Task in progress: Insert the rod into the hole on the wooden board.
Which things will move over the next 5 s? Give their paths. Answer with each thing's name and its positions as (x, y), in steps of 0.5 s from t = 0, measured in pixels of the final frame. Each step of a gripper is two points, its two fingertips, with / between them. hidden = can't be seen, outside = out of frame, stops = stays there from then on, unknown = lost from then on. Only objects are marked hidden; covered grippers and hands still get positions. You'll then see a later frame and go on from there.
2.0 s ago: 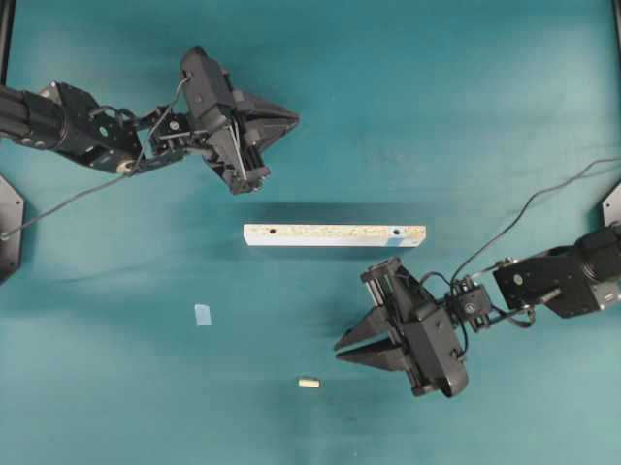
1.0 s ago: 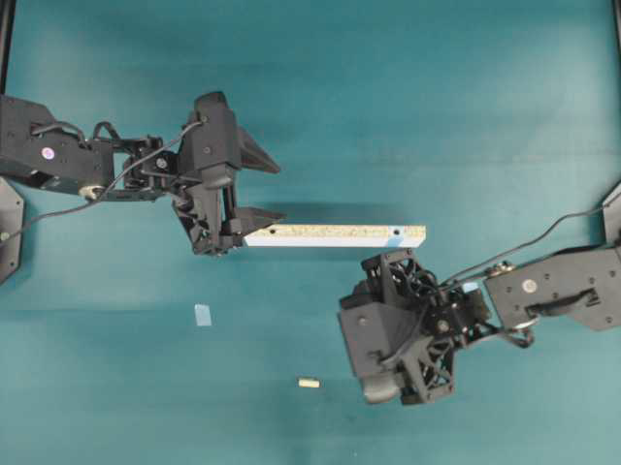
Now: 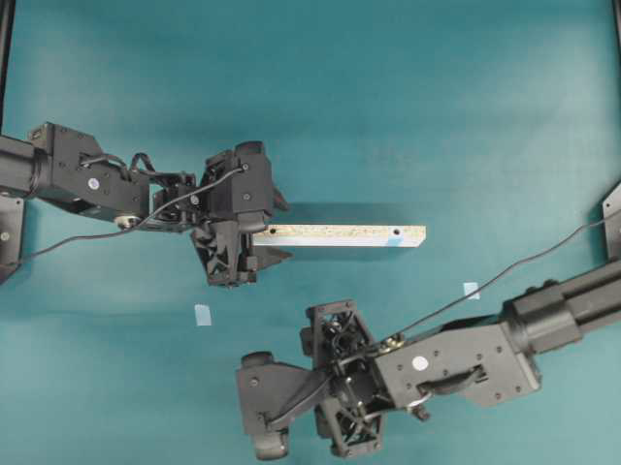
robot's right gripper: (305, 412)/(302, 356) (292, 415)/(292, 360) (291, 414)/(291, 361) (282, 399)/(283, 354) (284, 401)/(286, 356) (284, 395)/(287, 366) (284, 395)/(287, 367) (286, 386)/(287, 379) (283, 383)/(284, 375) (271, 347)/(272, 339) (269, 306)/(270, 298)

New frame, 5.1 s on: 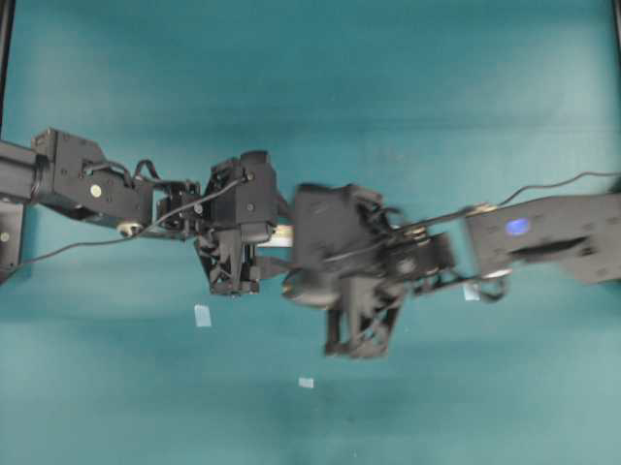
small wooden rod: (287, 288) (346, 270) (354, 262) (363, 255) (371, 248) (394, 232) (409, 215) (394, 220) (389, 225) stops
robot's left gripper: (294, 210)/(295, 269) (289, 207)/(291, 265) (291, 206)/(292, 257) (291, 213)/(290, 250) (291, 221)/(290, 243) stops
robot's right gripper: (275, 293)/(276, 285) (345, 273)/(345, 265) (356, 266)/(355, 259) (366, 258)/(365, 251) (373, 248)/(372, 240) (396, 237)/(395, 230) (420, 216)/(420, 209) (398, 222)/(398, 215) (392, 226)/(392, 220) stops

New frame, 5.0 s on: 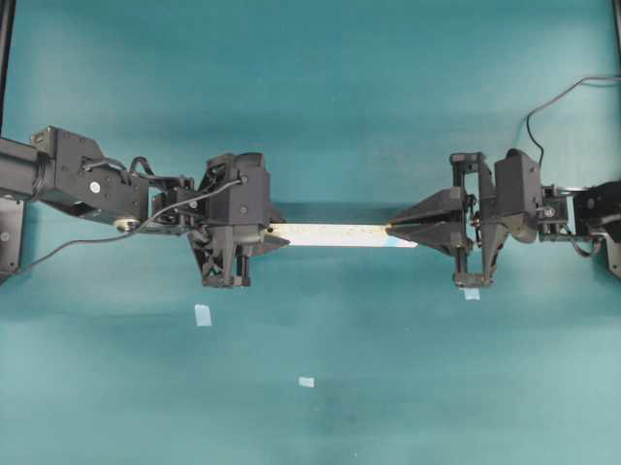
robot's right gripper: (392, 228)/(392, 222) (385, 229)/(385, 222) (395, 229)/(395, 223) (405, 233)/(405, 227) (411, 237)/(411, 230) (394, 228)/(394, 221) (392, 224)/(393, 218) (391, 227)/(391, 220) (389, 233)/(389, 226) (393, 232)/(393, 226) (398, 244)/(398, 238)

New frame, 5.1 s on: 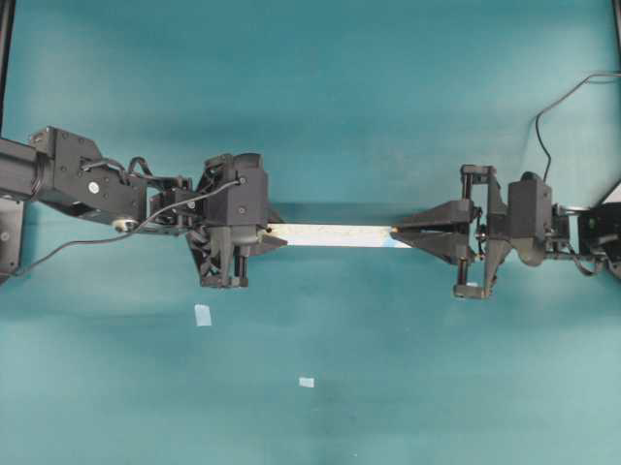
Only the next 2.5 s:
robot's left gripper: (283, 223)/(283, 243) (281, 224)/(281, 244) (281, 225)/(280, 245) (283, 228)/(282, 248) (283, 230)/(282, 250) (286, 213)/(284, 267)
robot's right gripper: (400, 244)/(400, 238) (396, 249)/(396, 243) (399, 252)/(399, 246) (404, 259)/(405, 240) (405, 275)/(411, 218) (414, 259)/(417, 198)

